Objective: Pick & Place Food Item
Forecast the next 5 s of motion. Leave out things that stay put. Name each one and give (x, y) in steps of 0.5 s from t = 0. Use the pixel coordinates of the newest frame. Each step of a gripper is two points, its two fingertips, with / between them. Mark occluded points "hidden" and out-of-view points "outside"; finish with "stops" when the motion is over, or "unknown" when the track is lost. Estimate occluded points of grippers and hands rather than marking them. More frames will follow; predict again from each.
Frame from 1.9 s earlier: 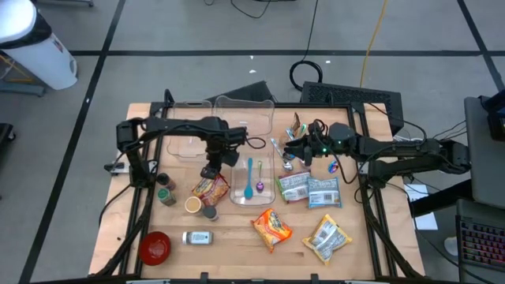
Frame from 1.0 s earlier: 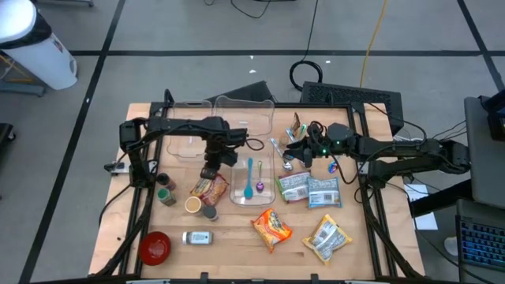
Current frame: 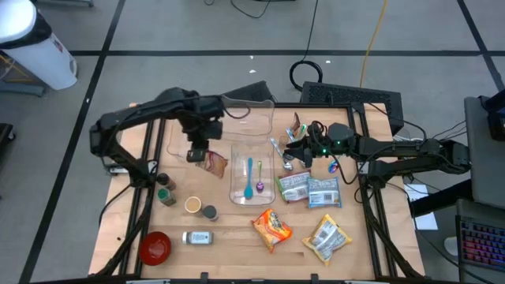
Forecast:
red and yellow snack bag: (212, 163) (204, 148) (195, 133) (189, 120) (193, 114) (195, 111) (197, 111) (197, 112) (195, 112) stops
robot's left gripper: (204, 153)/(204, 153) (190, 133)/(190, 133) (175, 113)/(175, 113) (183, 112)/(183, 112) (185, 104)/(185, 104) (189, 101)/(189, 101) (191, 101)/(191, 101) (190, 101)/(190, 101) (188, 100)/(189, 101) stops

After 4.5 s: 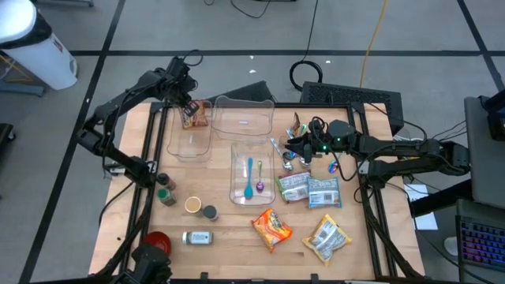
small brown packet: (295, 125) (295, 125) (295, 125) (295, 125) (295, 125) (295, 125) (295, 125) (295, 125) (295, 125) (294, 125) (291, 113)
robot's left gripper: (188, 100)/(189, 101) (187, 98)/(188, 99) (189, 91)/(190, 92) (188, 109)/(188, 109) (217, 140)/(217, 141) (217, 135)/(217, 135) (240, 110)/(238, 115) (257, 101)/(259, 110) (258, 102)/(259, 111) (259, 104)/(258, 112) (259, 107)/(259, 116)
robot's right gripper: (285, 146)/(287, 142) (285, 146)/(287, 141) (286, 131)/(290, 128) (289, 120)/(293, 118) (289, 121)/(292, 119) (289, 122)/(290, 117) (291, 132)/(296, 124) (299, 121)/(307, 117) (295, 121)/(303, 119) (295, 124)/(295, 124) (293, 114)/(293, 114)

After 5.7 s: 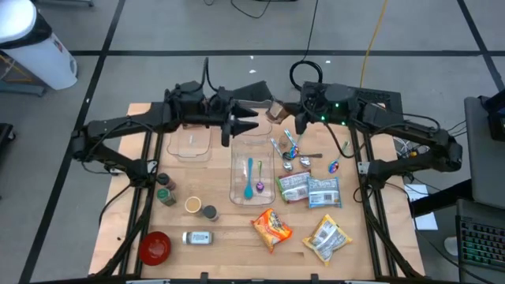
small brown packet: (277, 113) (270, 125) (264, 137) (264, 136) (264, 137) (263, 138) (257, 134) (243, 114) (231, 102) (223, 102) (225, 104)
robot's left gripper: (259, 114)/(259, 124) (268, 114)/(267, 127) (268, 124)/(267, 136) (266, 123)/(266, 132) (265, 128)/(265, 128) (263, 130)/(263, 130) (257, 129)/(257, 129) (243, 107)/(243, 108) (226, 85)/(226, 85) (221, 87)/(221, 87) (225, 90)/(225, 90)
robot's right gripper: (285, 109)/(285, 109) (270, 127)/(270, 127) (269, 130)/(269, 130) (268, 130)/(268, 130) (268, 130)/(268, 130) (267, 129)/(267, 129) (266, 130)/(268, 125) (269, 121)/(272, 116) (272, 117)/(275, 112) (275, 117)/(279, 112) (276, 124)/(280, 119)

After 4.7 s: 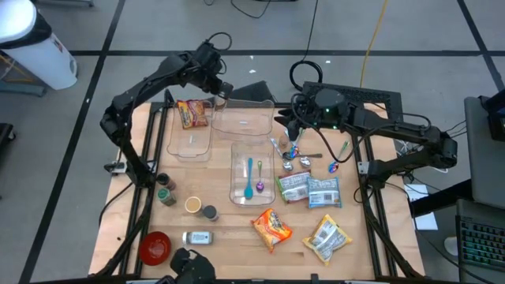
small brown packet: (220, 102) (228, 105) (230, 108) (226, 107) (226, 112) stops
robot's left gripper: (222, 89)/(222, 89) (227, 91)/(227, 91) (226, 95)/(226, 95) (222, 97)/(222, 97) (221, 100)/(221, 100) (222, 105)/(222, 105) (220, 103)/(220, 103) (218, 103)/(218, 103) (219, 104)/(219, 104) (218, 104)/(221, 104) (222, 101)/(227, 102)
robot's right gripper: (274, 118)/(278, 113) (277, 127)/(281, 123) stops

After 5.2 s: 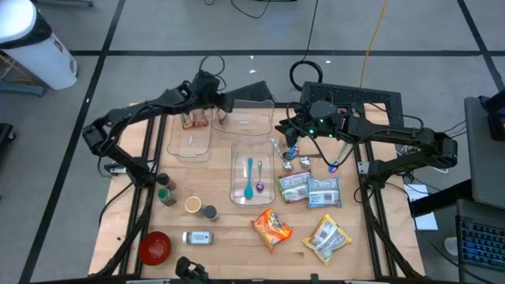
robot's left gripper: (223, 94)/(229, 96) (220, 115)/(223, 119) (193, 157)/(197, 161) (180, 178)/(186, 181) (178, 207)/(185, 209) (182, 217)/(186, 223) (175, 203)/(178, 210) (179, 198)/(181, 206) (179, 194)/(182, 209) (178, 192)/(183, 212) (187, 183)/(190, 204)
robot's right gripper: (275, 127)/(279, 123) (275, 127)/(279, 123) (275, 128)/(279, 123) (275, 139)/(278, 133) (274, 143)/(276, 137) (270, 139)/(273, 134) (265, 145)/(267, 140) (264, 143)/(267, 138) (264, 142)/(268, 137) (265, 142)/(268, 136) (265, 138)/(269, 132)

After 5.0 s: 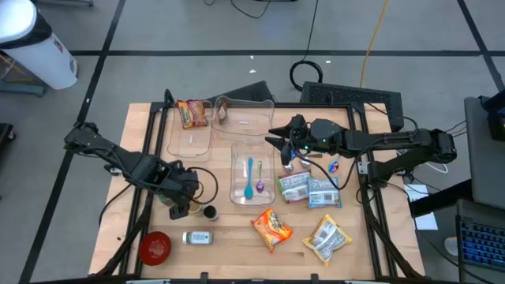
spice jar with tan lid: (194, 206) (194, 206) (194, 206) hidden hidden hidden hidden hidden (213, 172) (232, 155) (235, 155)
robot's left gripper: (186, 184)/(189, 205) (194, 184)/(197, 206) (194, 191)/(196, 211) (195, 194)/(197, 215) (195, 195)/(197, 216) (195, 198)/(196, 213) (182, 186)/(184, 201) (182, 176)/(186, 190) (210, 158)/(214, 171) (229, 142)/(232, 156) (234, 143)/(237, 158)
robot's right gripper: (265, 138)/(268, 132) (266, 140)/(270, 134) (266, 140)/(270, 134) (266, 140)/(270, 134) (266, 140)/(269, 134) (266, 140)/(269, 134) (266, 140)/(269, 133) (263, 137)/(265, 130) (248, 157)/(249, 148) (235, 163)/(239, 148) (233, 167)/(237, 151)

